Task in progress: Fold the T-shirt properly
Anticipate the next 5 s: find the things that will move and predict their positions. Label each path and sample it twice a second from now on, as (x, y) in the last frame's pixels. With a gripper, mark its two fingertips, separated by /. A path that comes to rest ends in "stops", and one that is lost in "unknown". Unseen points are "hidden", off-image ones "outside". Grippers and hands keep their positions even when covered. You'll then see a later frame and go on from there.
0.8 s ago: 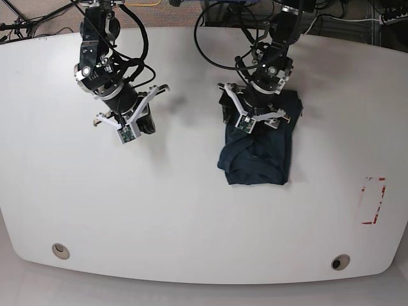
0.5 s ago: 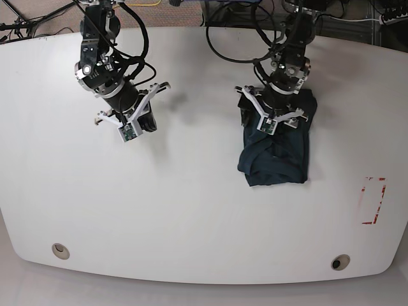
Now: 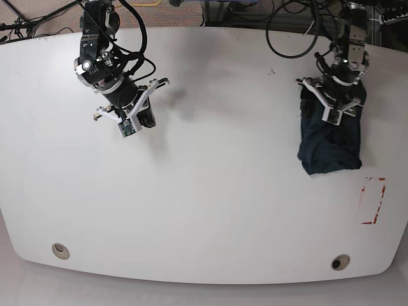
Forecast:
dark blue T-shirt: (331, 127) (382, 120) (396, 117) stops
robot's left gripper: (324, 126)/(302, 118) (382, 114)/(363, 108) (397, 118)/(379, 111) (384, 142)/(365, 129) (341, 122)/(320, 109) (320, 64)/(299, 53) (309, 11)/(289, 3) outside outside (286, 5)/(270, 4) (296, 12)/(280, 10)
robot's right gripper: (152, 126)/(151, 126) (153, 123)/(152, 123) (160, 119)/(159, 120) (160, 128)/(160, 128) (154, 101)/(153, 101) (134, 63)/(134, 63) (138, 17)/(138, 17) outside outside outside (160, 4)/(159, 4)

